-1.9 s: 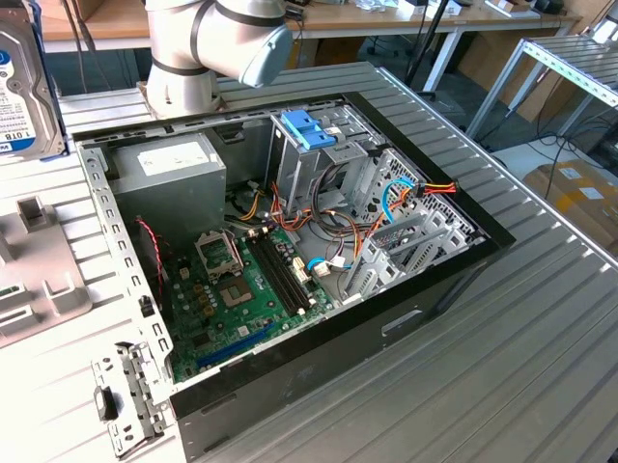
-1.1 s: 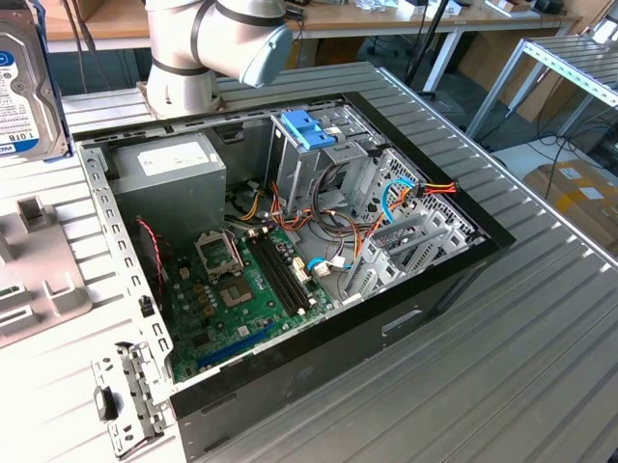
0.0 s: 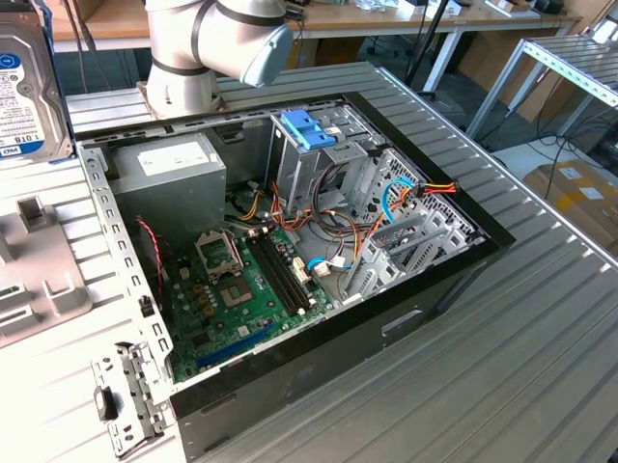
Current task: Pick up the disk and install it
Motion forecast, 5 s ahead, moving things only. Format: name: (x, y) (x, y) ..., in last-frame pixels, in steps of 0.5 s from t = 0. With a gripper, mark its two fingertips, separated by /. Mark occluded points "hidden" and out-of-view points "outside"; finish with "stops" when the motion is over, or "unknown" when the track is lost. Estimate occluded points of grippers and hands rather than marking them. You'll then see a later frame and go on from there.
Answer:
hard disk in blue caddy: (0, 86) (0, 86) (0, 87) (1, 88) (3, 89) (6, 90) (9, 90) (12, 91) (15, 92) (18, 93) (22, 93)

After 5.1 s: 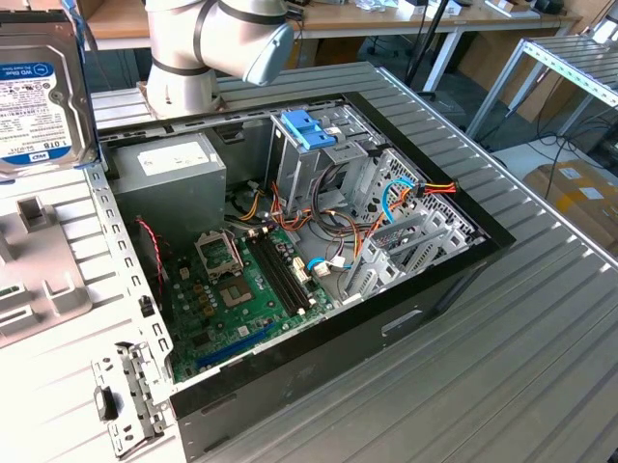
hard disk in blue caddy: (22, 94) (26, 94) (29, 95) (34, 97) (37, 97) (40, 98) (44, 99) (48, 100) (53, 101) (58, 101) (61, 102)
gripper: outside outside outside outside outside outside outside/(1, 97) outside/(7, 97) (5, 78)/(14, 98) (10, 78)/(19, 99) (13, 79)/(22, 99)

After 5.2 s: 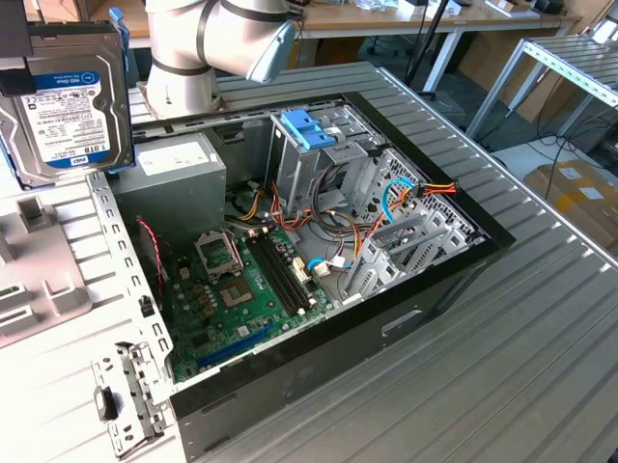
hard disk in blue caddy: (63, 102) (66, 103) (70, 104) (73, 105) (78, 106) (81, 107) (84, 107) (88, 108) (92, 109) (95, 109) (98, 110)
gripper: (16, 79)/(25, 99) (19, 80)/(29, 100) (23, 80)/(32, 100) (27, 81)/(37, 101) (32, 82)/(42, 102) (38, 83)/(48, 103) (42, 84)/(52, 103) (46, 84)/(56, 104) (50, 85)/(60, 105) (54, 86)/(64, 105) (57, 86)/(68, 106)

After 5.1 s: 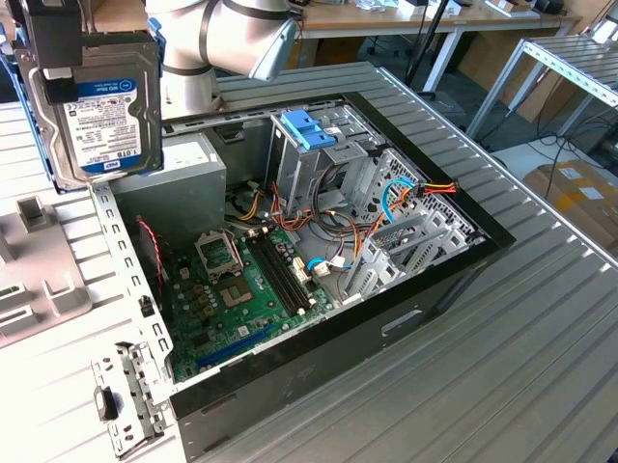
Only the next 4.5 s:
hard disk in blue caddy: (99, 110) (102, 110) (105, 111) (110, 112) (113, 112) (116, 113) (119, 114) (122, 115) (126, 116) (130, 118)
gripper: (58, 86)/(68, 106) (62, 87)/(72, 107) (66, 88)/(77, 107) (70, 88)/(81, 108) (75, 90)/(86, 109) (79, 90)/(90, 110) (82, 91)/(94, 111) (85, 92)/(96, 112) (88, 93)/(100, 112) (94, 95)/(106, 114)

